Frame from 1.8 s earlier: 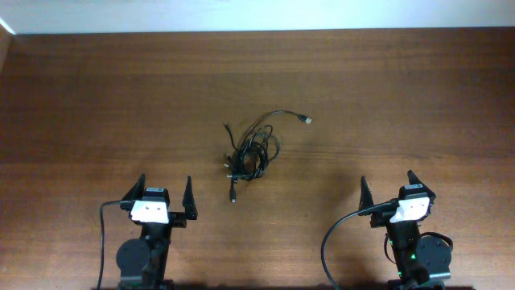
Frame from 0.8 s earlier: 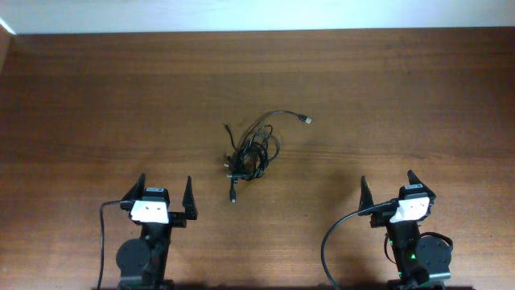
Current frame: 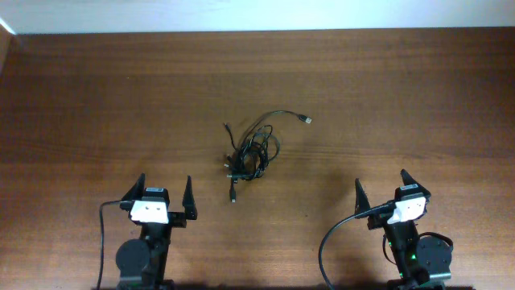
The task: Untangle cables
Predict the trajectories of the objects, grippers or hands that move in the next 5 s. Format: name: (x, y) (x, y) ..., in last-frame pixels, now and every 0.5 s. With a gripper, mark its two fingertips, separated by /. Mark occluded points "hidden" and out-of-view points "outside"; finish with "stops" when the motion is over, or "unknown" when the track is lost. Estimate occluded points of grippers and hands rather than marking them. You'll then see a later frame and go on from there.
thick black cable: (250, 162) (250, 162) (250, 162) (250, 162) (249, 161) (244, 158) (234, 157) (229, 157) (228, 151) (255, 118) (269, 115)
black USB cable: (261, 142) (261, 142) (261, 142) (261, 142) (258, 140) (246, 135) (234, 137) (228, 139) (231, 134) (260, 98) (273, 93)
thin black cable: (253, 151) (253, 151) (253, 151) (253, 151) (251, 150) (243, 146) (233, 148) (228, 149) (229, 143) (257, 109) (270, 105)
robot's left gripper: (144, 175)/(187, 178) (126, 158)/(175, 160) (145, 99)/(191, 103) (225, 132)/(251, 146) (258, 130)/(259, 130) (229, 120)/(230, 120) (211, 123)/(239, 124) (220, 147)/(244, 140) (241, 147)/(241, 147) (267, 113)/(267, 114) (270, 118)/(271, 118)
robot's right gripper: (358, 181)/(400, 172) (369, 172)/(415, 160) (344, 133)/(383, 123) (338, 135)/(374, 127) (336, 136)/(372, 129) (332, 129)/(366, 128) (320, 127)/(354, 127) (326, 124)/(362, 131) (326, 123)/(361, 131) (303, 105)/(324, 108) (273, 97)/(292, 102)

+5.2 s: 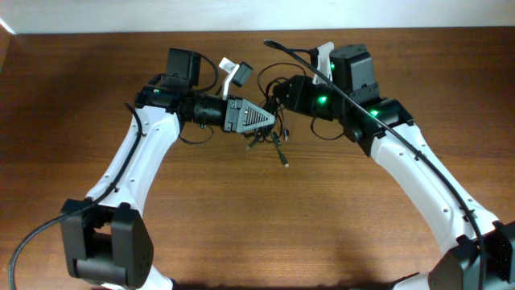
thick black cable: (271, 122) (307, 135) (292, 151) (282, 146) (274, 127) (269, 112) (276, 104) (280, 102) (265, 128) (251, 154) (250, 157)
black USB cable: (274, 99) (306, 132) (293, 144) (283, 136) (274, 117) (266, 102) (271, 95) (273, 92) (265, 117) (256, 142) (256, 146)
thin black cable: (271, 111) (306, 133) (294, 146) (284, 140) (275, 121) (268, 107) (273, 99) (275, 96) (262, 123) (250, 150) (248, 154)
robot's left gripper: (272, 118)/(272, 118) (242, 107)/(249, 109) (228, 107)/(248, 111) (261, 144)/(274, 146) (270, 151)/(273, 152) (252, 113)/(252, 112) (266, 114)/(266, 113) (265, 85)/(265, 85) (238, 78)/(238, 78) (244, 138)/(276, 138) (231, 153)/(249, 157)
robot's right gripper: (276, 91)/(283, 93) (328, 128)/(328, 128) (299, 141)/(307, 143) (328, 120)/(354, 131) (328, 121)/(354, 132) (281, 110)/(300, 118) (278, 111)/(279, 111) (293, 118)/(293, 118) (287, 110)/(290, 110) (325, 114)/(346, 123) (325, 117)/(347, 125)

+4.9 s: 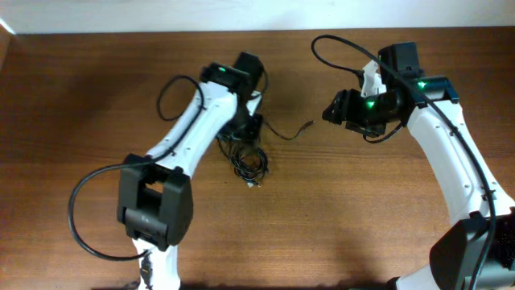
thick black cable: (249, 159) (250, 152) (262, 123) (274, 100) (278, 123) (298, 149) (310, 165) (303, 161) (302, 123) (346, 107) (378, 110)
black USB cable: (256, 147) (256, 143) (260, 121) (263, 102) (275, 124) (300, 149) (315, 164) (309, 159) (298, 116) (294, 95) (300, 93)
thin black cable: (248, 155) (247, 149) (261, 117) (273, 94) (278, 128) (306, 152) (323, 167) (316, 159) (299, 118) (287, 96) (279, 88)
robot's left gripper: (234, 140)/(251, 144) (235, 166)/(240, 166) (259, 108)/(259, 108) (261, 61)/(261, 61) (202, 101)/(209, 100) (260, 112)/(276, 117) (304, 139)/(321, 153) (301, 150)/(301, 150) (300, 95)/(300, 95) (270, 70)/(270, 70) (201, 66)/(201, 66)
robot's right gripper: (325, 116)/(346, 125) (325, 118)/(347, 126) (278, 122)/(299, 129) (288, 117)/(301, 123) (324, 129)/(324, 129) (337, 109)/(367, 120) (375, 104)/(404, 120) (374, 105)/(404, 121) (314, 99)/(338, 108) (343, 100)/(343, 100) (400, 113)/(400, 113)

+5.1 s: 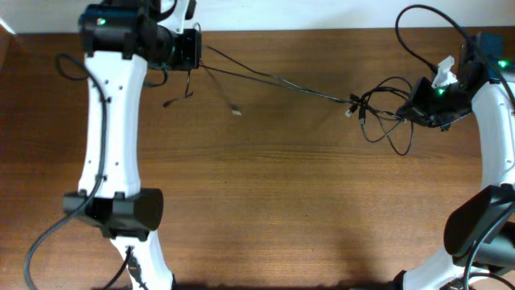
thick black cable: (383, 111) (366, 117) (345, 129) (324, 141) (306, 150) (308, 123) (312, 86) (303, 72) (255, 93) (244, 118) (244, 118)
black USB cable: (302, 93) (262, 108) (251, 115) (241, 122) (233, 127) (235, 122) (239, 118) (248, 121) (255, 124) (248, 126) (248, 126)
thin black cable: (278, 87) (257, 98) (258, 118) (259, 139) (259, 154) (263, 144) (268, 131) (271, 131) (272, 142) (257, 146) (257, 146)
robot's left gripper: (195, 56)/(195, 56) (153, 57)/(153, 57) (220, 98)/(231, 98) (295, 114)/(311, 122) (289, 129)/(304, 138) (293, 134)/(293, 134) (303, 86)/(303, 86) (315, 57)/(315, 57) (209, 68)/(210, 68) (219, 85)/(239, 89) (236, 126)/(252, 124)
robot's right gripper: (401, 114)/(401, 114) (379, 119)/(380, 120) (303, 121)/(308, 121) (358, 101)/(390, 118) (358, 103)/(390, 119) (358, 104)/(390, 119) (319, 98)/(349, 111) (311, 79)/(326, 88) (356, 124)/(365, 126) (349, 121)/(377, 128) (349, 121)/(377, 128)

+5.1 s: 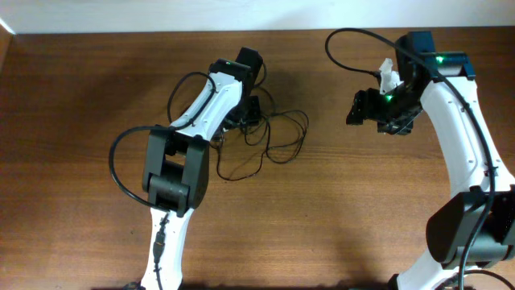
thick black cable: (244, 118) (251, 114) (238, 95) (185, 80) (137, 103) (92, 151) (47, 198) (38, 208) stops
thin black cable: (257, 146) (264, 147) (270, 145) (270, 143) (270, 143) (270, 143) (270, 143) (270, 143) (270, 143) (270, 139) (272, 131)
robot's left gripper: (237, 127)/(250, 125) (255, 127)/(255, 127) (235, 50)/(235, 50) (152, 2)/(152, 2) (26, 35)/(26, 35) outside outside (23, 80)/(62, 47) (230, 105)/(264, 116) (250, 118)/(272, 124) (265, 97)/(265, 97)
robot's right gripper: (349, 121)/(377, 129) (349, 122)/(377, 130) (292, 94)/(314, 102) (295, 98)/(319, 106) (297, 103)/(321, 109) (298, 105)/(322, 111) (298, 109)/(323, 115) (320, 99)/(345, 108) (335, 102)/(360, 113) (335, 104)/(360, 115) (335, 107)/(360, 117)

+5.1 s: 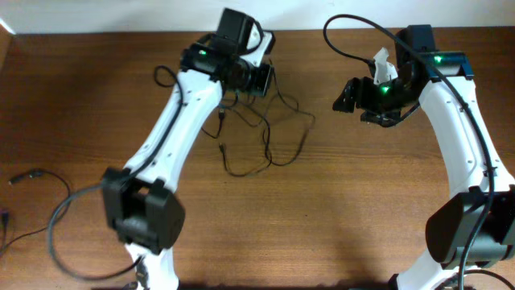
black USB cable: (245, 122) (239, 123) (233, 122) (236, 128) (251, 141) (266, 147) (266, 147) (266, 147) (242, 129) (208, 104) (217, 108)
thin black cable: (272, 129) (266, 106) (257, 95) (262, 81) (282, 74) (289, 97) (287, 118) (290, 126) (261, 105) (223, 83) (233, 88)
robot's left gripper: (265, 82)/(265, 82) (233, 50)/(233, 50) (203, 23)/(203, 23) (166, 25)/(166, 25) (166, 44)/(166, 44) (207, 64)/(207, 64) (222, 77)/(222, 77) (319, 110)/(340, 124) (299, 106)/(299, 106) (224, 15)/(224, 15) (229, 17)/(229, 17)
robot's right gripper: (335, 107)/(360, 117) (289, 104)/(315, 116) (269, 109)/(293, 112) (273, 99)/(273, 99) (323, 22)/(323, 22) (314, 69)/(314, 69) (336, 70)/(370, 85) (397, 72)/(430, 93) (397, 74)/(430, 93) (306, 75)/(336, 86) (217, 48)/(238, 71)

